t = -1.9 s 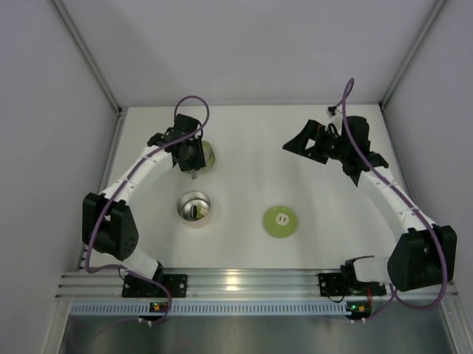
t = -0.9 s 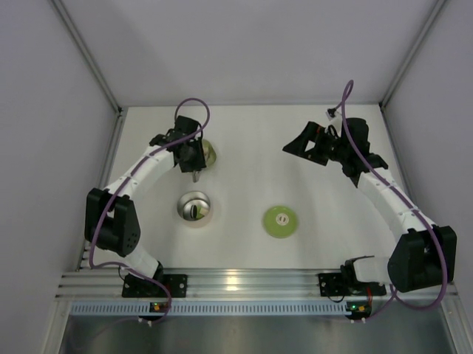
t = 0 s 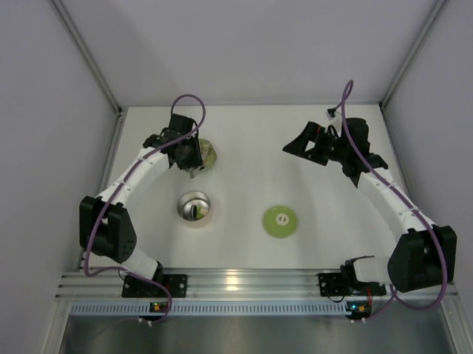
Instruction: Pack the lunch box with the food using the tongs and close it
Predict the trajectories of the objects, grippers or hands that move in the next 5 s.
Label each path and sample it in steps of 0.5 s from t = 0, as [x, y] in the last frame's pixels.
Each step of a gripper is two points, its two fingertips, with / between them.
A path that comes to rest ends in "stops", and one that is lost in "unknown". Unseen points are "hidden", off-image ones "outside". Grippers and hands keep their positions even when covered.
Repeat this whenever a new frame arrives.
metal tongs: [197, 160] [194, 159] [193, 159] [194, 160] [194, 158] [195, 157] [194, 156] [192, 153] [186, 173] [182, 198] [180, 210]
pale food piece: [202, 148] [201, 148] [199, 148] [198, 148] [196, 148] [196, 148] [195, 146] [196, 141] [196, 157] [196, 180] [195, 193]
robot's left gripper: [194, 166]/[201, 164] [191, 162]/[196, 161] [190, 169]/[199, 167] [189, 168]/[198, 166] [190, 165]/[199, 163] [191, 163]/[201, 162] [193, 163]/[200, 162] [190, 157]/[197, 155] [178, 177]/[185, 176] [173, 208]/[180, 208] [173, 218]/[180, 217]
robot's right gripper: [284, 148]/[301, 154] [284, 149]/[301, 155] [284, 151]/[301, 158] [284, 152]/[301, 159] [284, 153]/[301, 159] [284, 153]/[301, 159] [284, 153]/[301, 159] [284, 153]/[301, 159] [284, 154]/[301, 160] [284, 157]/[302, 164] [285, 160]/[302, 167]

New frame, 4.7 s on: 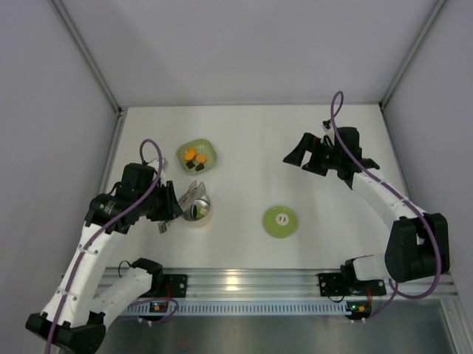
metal tongs: [181, 206] [180, 214] [180, 215] [179, 207] [180, 183] [183, 164] [185, 159] stops
pale food piece: [196, 190] [194, 197] [196, 201] [198, 203] stops
robot's left gripper: [174, 213]/[181, 212] [172, 221]/[179, 220] [171, 222]/[180, 220] [171, 219]/[180, 218] [173, 189]/[184, 187] [177, 171]/[188, 169] [177, 166]/[188, 165] [180, 166]/[190, 164] [181, 169]/[191, 168] stops

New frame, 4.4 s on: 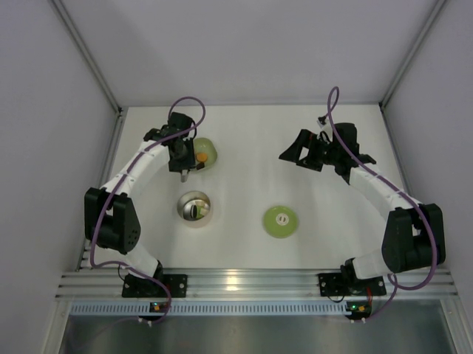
metal tongs: [187, 162] [186, 160] [185, 157] [184, 154] [183, 184] [182, 215] [181, 219] [180, 219] [177, 217] [177, 202] [184, 175]
oblong orange food piece: hidden hidden hidden [191, 141] [194, 167] [196, 194] [198, 199] [204, 209] stops
robot's left gripper: [181, 171]/[191, 169] [182, 171]/[190, 170] [181, 164]/[189, 163] [180, 160]/[188, 159] [171, 193]/[179, 191] [172, 224]/[180, 223] [171, 228]/[179, 226] [169, 228]/[181, 226] [166, 224]/[178, 222] [164, 210]/[176, 208] [176, 183]/[187, 181]

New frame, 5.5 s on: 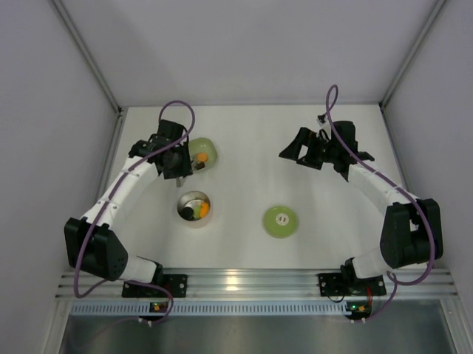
metal tongs: [186, 168] [187, 168] [187, 169] [187, 165] [187, 160] [182, 158] [174, 190] [173, 216] [174, 220] [175, 204] [187, 173]
small dark sushi roll: [192, 164] [192, 164] [192, 164] [191, 160] [191, 154] [187, 147] [184, 172] [187, 197] [190, 206] [194, 211] [194, 212]
robot's left gripper: [178, 176]/[189, 174] [180, 176]/[191, 174] [182, 175]/[190, 174] [183, 173]/[190, 172] [184, 167]/[190, 166] [178, 165]/[185, 163] [166, 196]/[174, 195] [166, 224]/[173, 223] [165, 228]/[175, 226] [167, 215]/[178, 213] [180, 180]/[191, 177]

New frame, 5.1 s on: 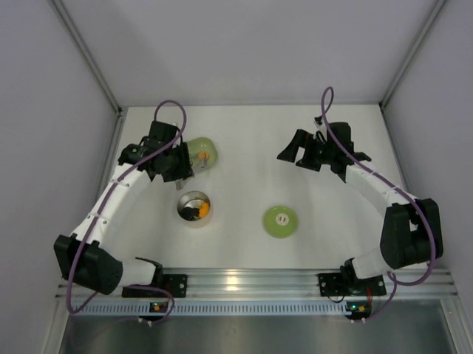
metal tongs: [188, 169] [192, 156] [195, 159] [196, 158] [197, 160] [197, 161] [192, 152] [186, 165] [179, 197] [176, 217] [175, 219]
round orange food piece: [203, 156] [203, 156] [203, 155] [203, 154] [203, 153] [203, 153] [198, 144] [193, 152] [187, 181] [189, 200] [189, 204]
robot's left gripper: [181, 177]/[192, 175] [187, 165]/[198, 163] [189, 167]/[199, 164] [191, 166]/[201, 164] [192, 168]/[202, 166] [193, 168]/[201, 167] [188, 158]/[197, 157] [177, 170]/[186, 168] [169, 205]/[177, 203] [167, 226]/[176, 224] [166, 227]/[176, 225]

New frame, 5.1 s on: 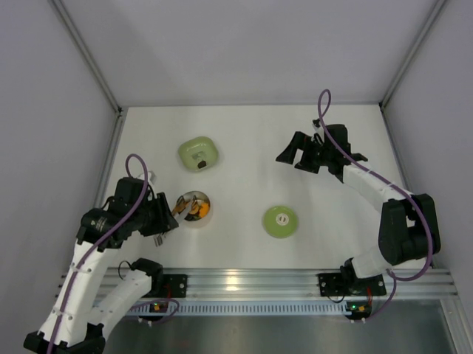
metal tongs: [174, 219] [179, 202] [187, 169] [192, 168] [195, 168] [196, 167] [197, 168] stops
robot's left gripper: [166, 227]/[177, 224] [167, 217]/[178, 214] [178, 177]/[189, 175] [184, 174]/[194, 172] [186, 174]/[197, 172] [188, 173]/[199, 172] [189, 175]/[200, 174] [191, 175]/[202, 174] [194, 176]/[204, 175] stops

